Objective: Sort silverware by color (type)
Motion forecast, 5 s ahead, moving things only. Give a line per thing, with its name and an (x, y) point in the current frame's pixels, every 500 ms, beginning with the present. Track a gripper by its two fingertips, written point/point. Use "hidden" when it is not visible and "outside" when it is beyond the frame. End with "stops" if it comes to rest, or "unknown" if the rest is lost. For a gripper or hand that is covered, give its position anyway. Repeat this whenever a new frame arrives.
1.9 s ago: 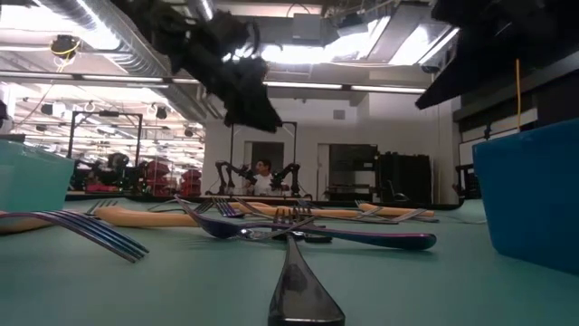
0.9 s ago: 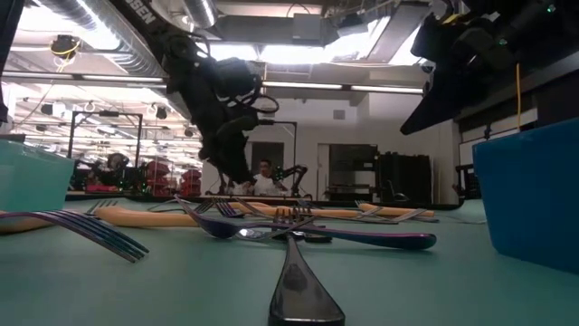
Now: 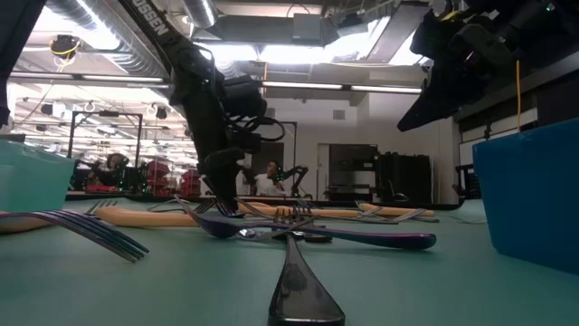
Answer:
wooden-handled fork: (237, 209) (237, 209) (237, 209) (235, 199) (233, 155) (180, 127) (115, 105) (52, 95) (21, 113) (14, 137) hidden
robot's left gripper: (231, 211)/(234, 213) (231, 211)/(234, 213) (232, 212)/(234, 212) (234, 207)/(235, 207) (245, 163)/(247, 162) (211, 118)/(214, 115) (148, 114)/(152, 111) (79, 111)/(85, 110) (43, 123)/(50, 124) (37, 145)/(44, 148) (24, 154)/(31, 158)

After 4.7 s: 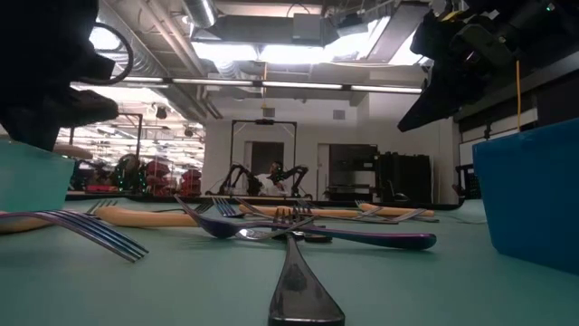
robot's left gripper: (34, 150)/(42, 155) (18, 154)/(26, 159) (9, 154)/(22, 162) (9, 153)/(24, 163) (8, 148)/(23, 158) (62, 121)/(74, 127) (126, 112)/(136, 117) (207, 129)/(214, 132) (267, 135)/(272, 137) (301, 150)/(306, 146) (302, 150)/(307, 145)
robot's right gripper: (402, 128)/(401, 130) (402, 128)/(401, 130) (402, 128)/(401, 130) (402, 128)/(401, 130) (402, 128)/(401, 130) (402, 128)/(401, 130) (401, 128)/(400, 130) (397, 128)/(397, 129) (395, 128)/(396, 129) (401, 154)/(402, 155) (425, 201)/(426, 200)

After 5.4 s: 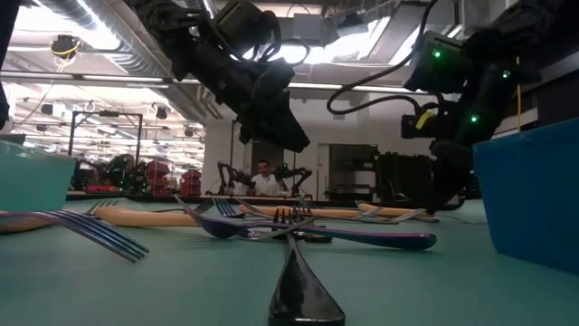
wooden-handled fork: (417, 213) (417, 213) (417, 213) (418, 213) (419, 214) (419, 214) (415, 208) (396, 185) (373, 174) (349, 164) (328, 191)
robot's left gripper: (303, 150)/(307, 145) (303, 150)/(307, 145) (303, 150)/(307, 145) (302, 150)/(307, 145) (302, 150)/(307, 145) (303, 150)/(307, 145) (303, 149)/(308, 144) (303, 126)/(308, 120) (268, 86)/(270, 78) (237, 95)/(240, 87) (235, 92)/(237, 85)
robot's right gripper: (429, 213)/(429, 211) (429, 213)/(430, 211) (433, 206)/(433, 204) (440, 214)/(440, 212) (444, 226)/(444, 224) (446, 226)/(446, 225) (438, 216)/(438, 216) (412, 185)/(412, 185) (364, 165)/(364, 165) (350, 157)/(350, 157) (371, 198)/(371, 198)

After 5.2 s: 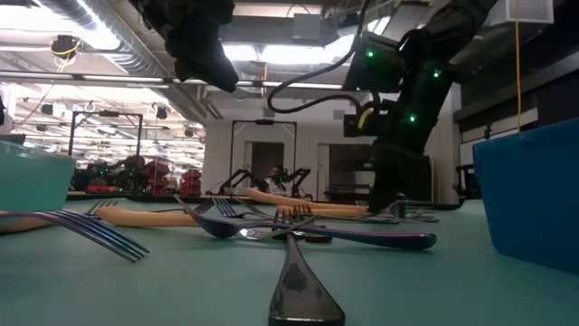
wooden-handled fork: (320, 206) (320, 206) (321, 200) (321, 195) (321, 194) (342, 179) (339, 135) (310, 80) (287, 33) stops
robot's left gripper: (235, 91)/(237, 84) (235, 91)/(237, 84) (235, 91)/(237, 84) (235, 91)/(237, 84) (235, 91)/(237, 84) (235, 91)/(237, 84) (245, 81)/(248, 74) (248, 78)/(251, 70) (273, 44)/(275, 34) (277, 32)/(278, 21) (282, 21)/(283, 10)
robot's right gripper: (374, 211)/(374, 211) (375, 214)/(375, 214) (376, 215)/(376, 215) (376, 217)/(377, 215) (376, 215)/(376, 215) (371, 194)/(371, 194) (342, 145)/(342, 145) (293, 82)/(293, 82) (280, 34)/(280, 34) (283, 43)/(283, 43) (281, 36)/(281, 36)

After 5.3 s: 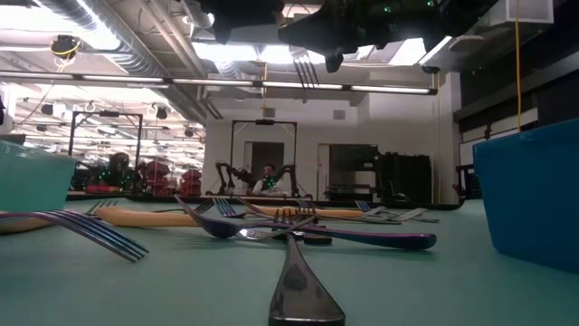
wooden-handled fork: (288, 32) (288, 32) (288, 32) (249, 32) (138, 33) (45, 63) (13, 110) (6, 142) (10, 150) (18, 162) (23, 163)
robot's left gripper: (282, 19)/(284, 10) (282, 18)/(283, 15) (282, 18)/(283, 15) (257, 41)/(257, 38) (158, 42)/(159, 36) (27, 79)/(31, 76) outside outside outside outside (8, 132)/(23, 125)
robot's right gripper: (281, 37)/(281, 37) (281, 37)/(281, 37) (282, 40)/(282, 42) (301, 86)/(300, 93) (319, 113)/(318, 119) stops

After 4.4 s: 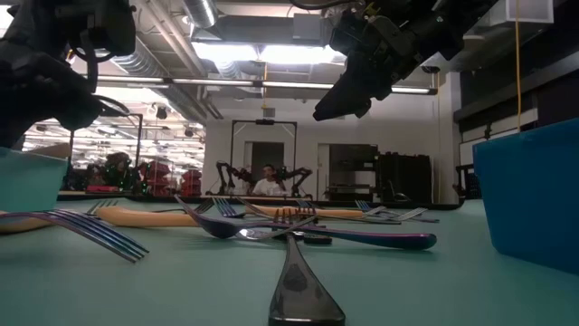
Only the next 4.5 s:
robot's left gripper: outside outside/(7, 140) (79, 109)/(91, 99) (143, 113)/(154, 106) (161, 145)/(170, 142) (152, 190)/(161, 191) (154, 210)/(163, 213) (158, 213)/(164, 215) (166, 214)/(167, 214) (170, 213)/(171, 213)

